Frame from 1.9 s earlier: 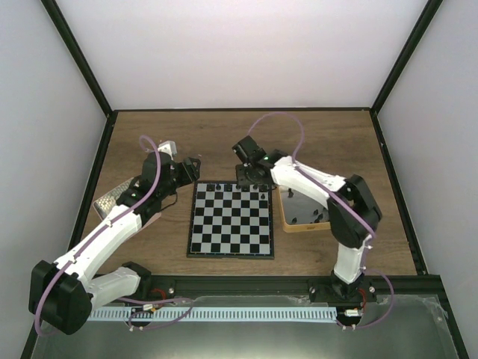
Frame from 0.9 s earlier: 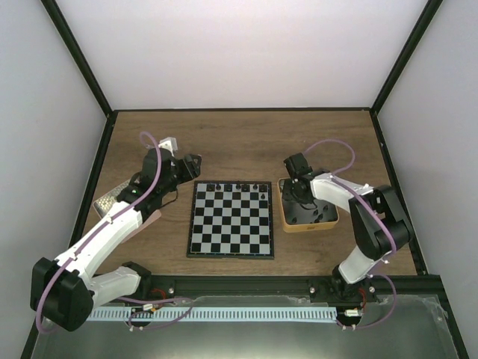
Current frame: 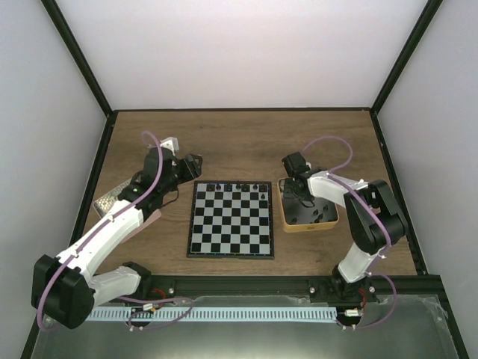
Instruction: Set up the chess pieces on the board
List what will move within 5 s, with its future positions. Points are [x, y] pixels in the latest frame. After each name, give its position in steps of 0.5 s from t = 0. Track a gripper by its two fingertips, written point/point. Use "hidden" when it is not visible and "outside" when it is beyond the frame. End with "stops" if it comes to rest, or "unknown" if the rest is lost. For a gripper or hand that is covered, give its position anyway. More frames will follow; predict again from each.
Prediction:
black chess rook: hidden hidden hidden hidden [267, 167] [247, 172] [242, 177] [241, 177] hidden hidden hidden
left gripper: [201, 158]/[199, 174] [202, 158]/[200, 174] [202, 158]/[201, 174] [203, 158]/[202, 174] [226, 161]/[225, 167] [241, 168]/[240, 172] [244, 173]/[242, 178] [241, 173]/[240, 177] [214, 178]/[211, 181] [205, 184]/[200, 186] [206, 187]/[200, 188]
right gripper: [286, 195]/[294, 197] [288, 191]/[294, 193] [288, 194]/[292, 194] [287, 194]/[291, 194] [271, 174]/[273, 177] [247, 173]/[248, 176] [243, 177]/[244, 181] [243, 177]/[245, 185] [249, 174]/[253, 186] [252, 173]/[257, 186] [253, 173]/[257, 186]

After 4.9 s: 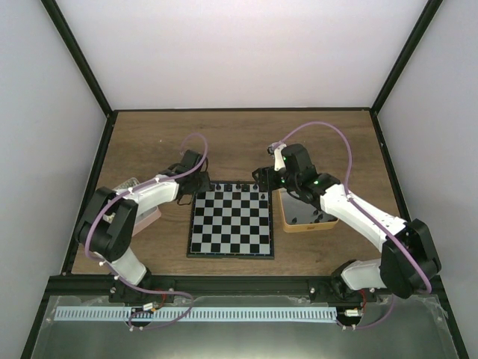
black chess pawn: [316, 212] [316, 212] [316, 212] [316, 212] [316, 211] [315, 209] [317, 204] [319, 198] [319, 197] stops
black chess pawn: [320, 217] [320, 217] [320, 217] [320, 217] [320, 215] [320, 213] [324, 208] [327, 203] stops
black chess pawn: [316, 221] [316, 221] [316, 221] [316, 221] [316, 220] [317, 218] [322, 213] [328, 209] stops
black chess pawn: [294, 221] [294, 221] [294, 221] [294, 221] [295, 220] [295, 218] [304, 218] [314, 217] [316, 217] [314, 217] [312, 217]
left gripper: [206, 187]/[200, 188] [206, 187]/[200, 188] [205, 182]/[201, 186] [204, 176]/[201, 183] [204, 176]/[201, 184] [205, 177]/[202, 184] [206, 177]/[203, 185] stops
right gripper: [252, 173]/[257, 186] [254, 173]/[258, 186] [269, 175]/[274, 184] [283, 176]/[290, 183] [287, 176]/[293, 181] [289, 174]/[294, 180] [287, 179]/[291, 185] [285, 185]/[287, 190] [282, 186]/[284, 191] [279, 185]/[281, 190] [275, 184]/[278, 188]

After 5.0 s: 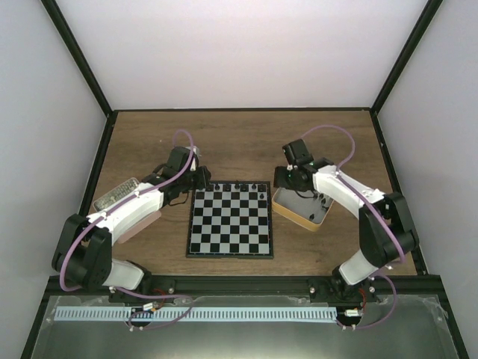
yellow metal tin: [303, 203] [304, 200] [306, 196] [307, 192] stops
black chess pawn: [323, 201] hidden hidden hidden hidden hidden hidden hidden [321, 174] stops
black chess pawn: [311, 217] [314, 213] [317, 210] [320, 206] [320, 206] [320, 206] [320, 206] [320, 206] hidden hidden hidden
left gripper: [209, 179]/[206, 187] [209, 179]/[206, 187] [209, 179]/[206, 187] [209, 179]/[206, 187] [208, 178]/[205, 187] [208, 178]/[205, 186] [208, 178]/[205, 186] [206, 176]/[203, 184] [202, 171]/[200, 183] stops
right gripper: [275, 184]/[278, 188] [278, 183]/[281, 186] [281, 182]/[284, 185] [284, 180]/[288, 184] [293, 183]/[299, 187] [301, 185]/[308, 189] [301, 185]/[307, 188] [296, 182]/[300, 185] [265, 188]/[269, 190] [245, 202]/[250, 203] [243, 204]/[248, 205]

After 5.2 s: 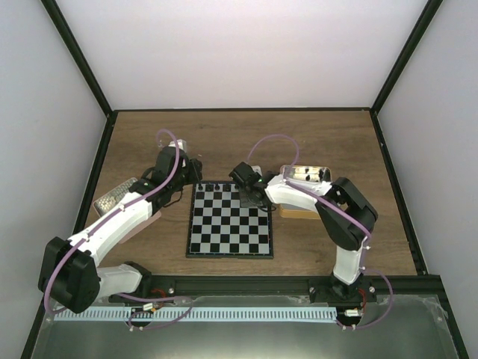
left gripper: [201, 169]/[199, 182] [201, 169]/[199, 182] [201, 169]/[199, 182] [200, 167]/[198, 181] [198, 162]/[196, 179] [198, 162]/[196, 179] [197, 161]/[195, 179] [189, 153]/[193, 167] [161, 126]/[187, 127] [145, 119]/[179, 122] [134, 129]/[169, 129]
right gripper: [243, 203]/[248, 204] [243, 202]/[248, 203] [241, 199]/[249, 200] [266, 178]/[273, 181] [305, 178]/[313, 181] [303, 180]/[310, 184] [304, 179]/[309, 182] [298, 179]/[302, 181] [263, 187]/[267, 189] [237, 201]/[242, 202] [236, 202]/[241, 203]

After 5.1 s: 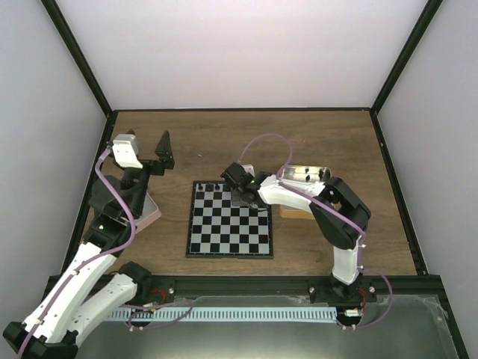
right gripper: [235, 203]/[240, 203] [235, 200]/[241, 201] [244, 193]/[251, 195] [289, 176]/[296, 179] [298, 178]/[306, 181] [297, 178]/[304, 180] [297, 174]/[302, 177] [293, 176]/[298, 178] [268, 187]/[272, 188] [243, 198]/[247, 199] [229, 202]/[234, 203]

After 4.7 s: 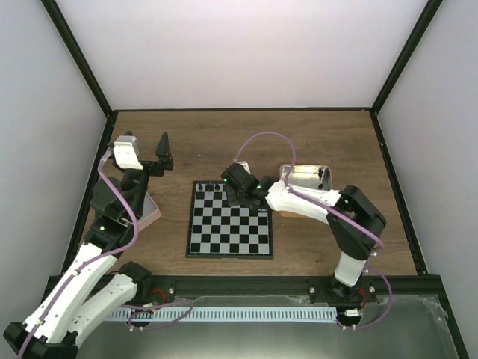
right gripper: [231, 203]/[235, 203] [228, 202]/[233, 203] [232, 199]/[238, 200] [264, 189]/[270, 191] [296, 178]/[303, 182] [303, 181]/[309, 184] [301, 183]/[307, 187] [286, 181]/[291, 184] [271, 179]/[274, 181] [254, 185]/[258, 187] [237, 194]/[242, 195]

